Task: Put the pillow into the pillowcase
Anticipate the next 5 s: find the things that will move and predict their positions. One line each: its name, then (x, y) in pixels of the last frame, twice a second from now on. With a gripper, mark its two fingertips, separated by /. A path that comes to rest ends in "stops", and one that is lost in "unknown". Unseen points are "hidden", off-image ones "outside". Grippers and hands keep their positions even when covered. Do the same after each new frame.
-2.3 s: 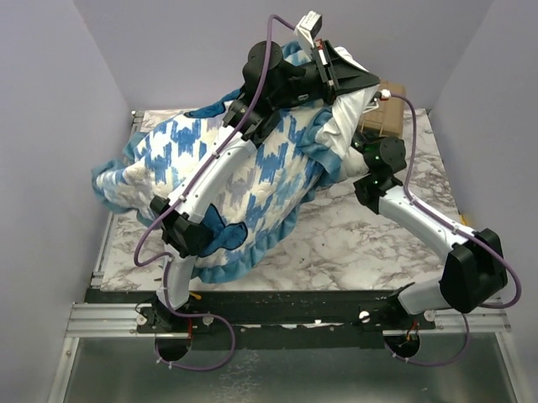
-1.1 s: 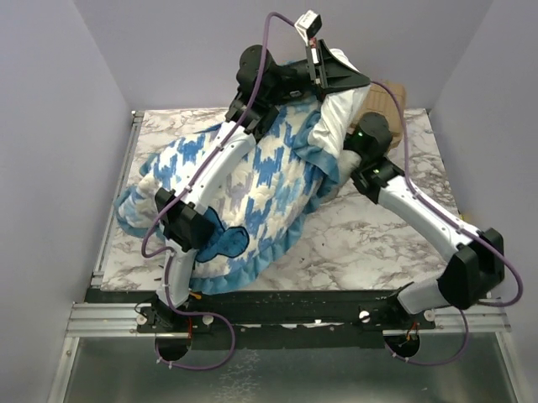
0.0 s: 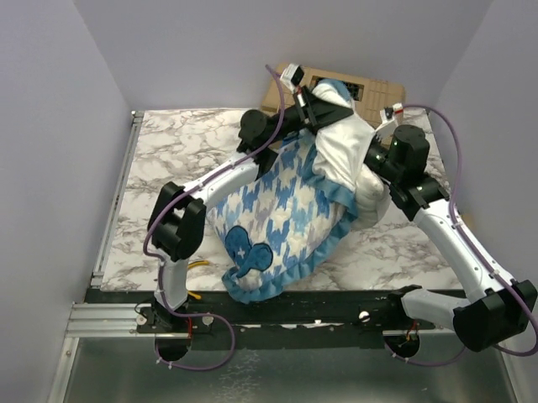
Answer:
white pillow: (307, 195) (286, 186) (278, 193) (281, 207) (270, 205) (265, 201) stops
blue and white patterned pillowcase: (290, 197) (248, 188) (248, 178) (238, 178) (229, 176) (227, 171) (228, 175) (227, 186) (214, 192) stops
robot's left gripper: (350, 106)/(350, 106) (303, 98)/(303, 98) (322, 110)/(322, 110) (317, 150)/(319, 149) (319, 160)/(338, 162) (246, 208)/(277, 218) (266, 215)/(266, 215) (309, 222)/(309, 222) (278, 218)/(278, 218) stops
robot's right gripper: (322, 146)/(323, 146) (320, 149)/(320, 149) (328, 168)/(332, 179) (343, 196)/(364, 212) (329, 228)/(332, 232) (323, 204)/(323, 206) (322, 201)/(323, 203) (324, 189)/(324, 190) (341, 171)/(362, 183) (330, 219)/(348, 235) (348, 185)/(371, 193)

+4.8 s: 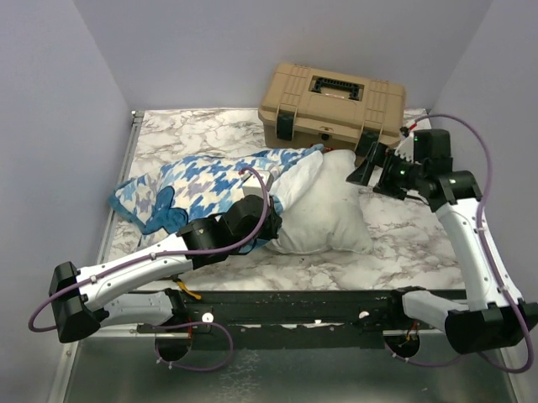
white pillow: (265, 203) (251, 196) (236, 188) (222, 210) (214, 224) (210, 228) (217, 229) (241, 216) (242, 214) (274, 199) (317, 183)
blue and white patterned pillowcase: (214, 195) (210, 191) (205, 187) (202, 212) (201, 227) (194, 234) (192, 241) (208, 232) (204, 235) (247, 199) (296, 167)
robot's left gripper: (281, 220)/(281, 220) (281, 214)/(281, 214) (292, 210)/(292, 210) (310, 200)/(310, 200) (310, 189)/(310, 189) (368, 134)/(368, 134) (330, 91)/(352, 91) (227, 142)/(259, 132) (274, 165)/(275, 164) (352, 126)/(352, 126) (429, 120)/(429, 120)
robot's right gripper: (349, 179)/(372, 189) (315, 238)/(330, 253) (285, 210)/(285, 210) (254, 191)/(254, 191) (241, 201)/(241, 201) (236, 225)/(236, 225) (258, 179)/(261, 179) (300, 176)/(320, 177) (303, 181)/(318, 187) (304, 190)/(304, 190) (319, 159)/(319, 159)

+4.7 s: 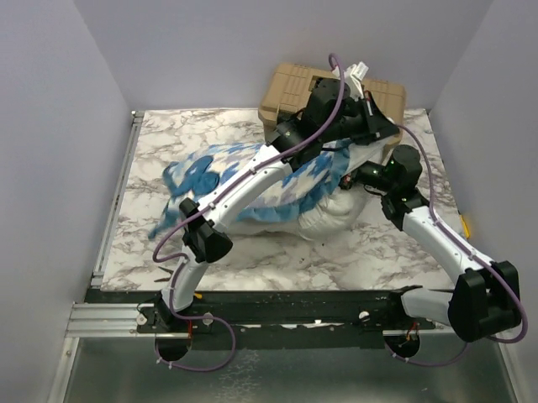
white pillow: (290, 191) (322, 183) (321, 191) (327, 199) (333, 206) (323, 205) (264, 177) (264, 144) (321, 106) (355, 99) (245, 146)
blue and white patterned pillowcase: (269, 181) (291, 168) (270, 179) (273, 180) (276, 182) (271, 178) (229, 156) (241, 139) (295, 115) (327, 129) (244, 181)
robot's left gripper: (398, 128)/(398, 128) (400, 141)/(400, 141) (301, 142)/(301, 142) (333, 143)/(333, 143) (353, 151)/(353, 151) (341, 141)/(341, 141) (348, 140)/(348, 140) (379, 104)/(379, 104) (461, 82)/(461, 82) (385, 114)/(385, 114) (225, 170)/(225, 170)
robot's right gripper: (310, 172)/(310, 172) (315, 175)/(315, 175) (338, 196)/(361, 205) (386, 191)/(418, 206) (399, 215)/(421, 239) (363, 209)/(372, 230) (302, 177)/(302, 177) (290, 119)/(290, 119) (373, 70)/(373, 70) (330, 66)/(330, 66) (197, 160)/(204, 154)

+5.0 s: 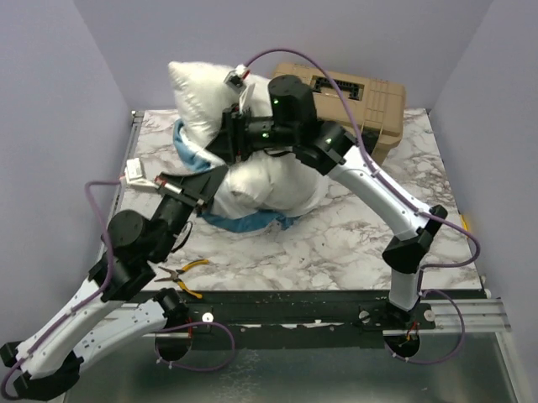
white pillow: (245, 144) (235, 168) (214, 195) (214, 194) (218, 179) (253, 113) (272, 106) (290, 100) (293, 113) (301, 128) (307, 155)
blue and white patterned pillowcase: (244, 181) (248, 183) (269, 181) (269, 180) (269, 178) (251, 171) (299, 161) (345, 151) (346, 145) (355, 143) (357, 172)
robot's left gripper: (228, 166)/(228, 166) (183, 208)/(183, 208) (170, 219)/(170, 219) (170, 220)/(170, 220) (177, 204)/(177, 204) (216, 63)/(216, 63) (223, 41)/(223, 41) (196, 83)/(196, 83) (229, 135)/(229, 135) (234, 179)/(234, 179) (233, 196)/(233, 196)
robot's right gripper: (200, 156)/(206, 152) (196, 161)/(201, 146) (212, 148)/(231, 139) (275, 187)/(292, 183) (272, 165)/(272, 165) (277, 95)/(277, 95) (317, 60)/(317, 60) (340, 29)/(340, 29) (353, 34)/(353, 34) (327, 57)/(327, 57) (311, 94)/(311, 94)

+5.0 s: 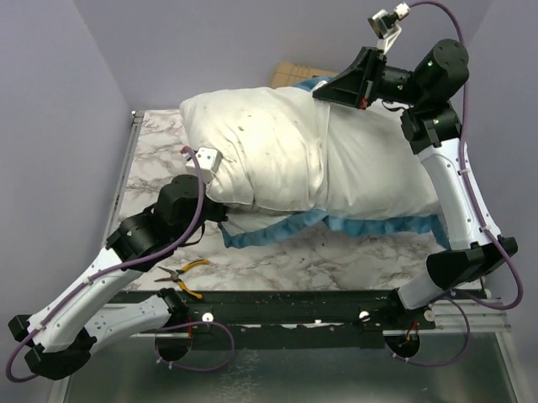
white pillow: (307, 153) (311, 197) (322, 206) (327, 208) (338, 202) (340, 196) (340, 190) (340, 185) (340, 179) (348, 179) (350, 185)
blue and white patterned pillowcase: (357, 170) (349, 208) (349, 217) (352, 217) (363, 225) (366, 221) (366, 213) (366, 206) (366, 199) (378, 193) (380, 196)
robot's left gripper: (233, 195)/(233, 195) (217, 220)/(239, 225) (213, 215)/(244, 217) (259, 226)/(284, 236) (286, 175)/(286, 175) (315, 171)/(315, 171) (306, 178)/(306, 178) (324, 164)/(324, 164) (344, 159)/(344, 159) (367, 157)/(367, 157) (383, 158)/(383, 158)
robot's right gripper: (312, 93)/(312, 93) (310, 156)/(310, 156) (311, 166)/(311, 166) (308, 170)/(308, 170) (307, 176)/(307, 176) (302, 162)/(302, 162) (285, 136)/(285, 136) (294, 147)/(294, 147) (295, 140)/(295, 140) (296, 129)/(296, 129) (295, 123)/(295, 123)

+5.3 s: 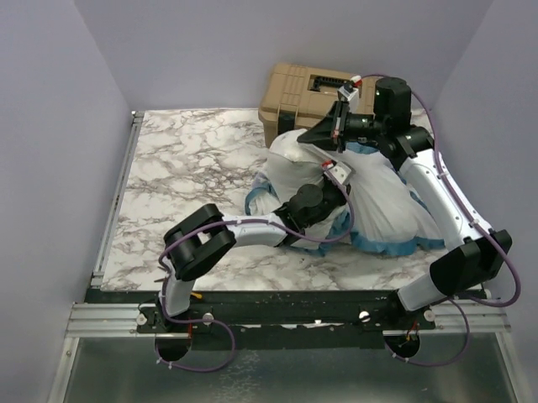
white pillow: (345, 191) (328, 209) (314, 223) (314, 223) (319, 209) (322, 198) (321, 201) (335, 197) (346, 193) (342, 208) (340, 213)
blue and white patterned pillowcase: (370, 206) (356, 218) (348, 228) (351, 225) (361, 208) (367, 199) (360, 212) (370, 204) (387, 201) (378, 211) (376, 214)
robot's left gripper: (363, 184)/(363, 184) (313, 231)/(325, 244) (242, 235)/(271, 239) (235, 234)/(264, 238) (259, 214)/(288, 220) (244, 232)/(272, 239) (233, 213)/(259, 208) (305, 195)/(305, 195) (337, 185)/(337, 185) (304, 233)/(304, 233) (304, 241)/(304, 241)
robot's right gripper: (296, 140)/(296, 140) (294, 193)/(294, 193) (282, 204)/(282, 204) (282, 195)/(282, 195) (293, 174)/(293, 174) (292, 152)/(292, 152) (296, 166)/(296, 166) (291, 165)/(291, 165) (292, 153)/(292, 156) (302, 158)/(323, 158) (299, 174)/(323, 169)

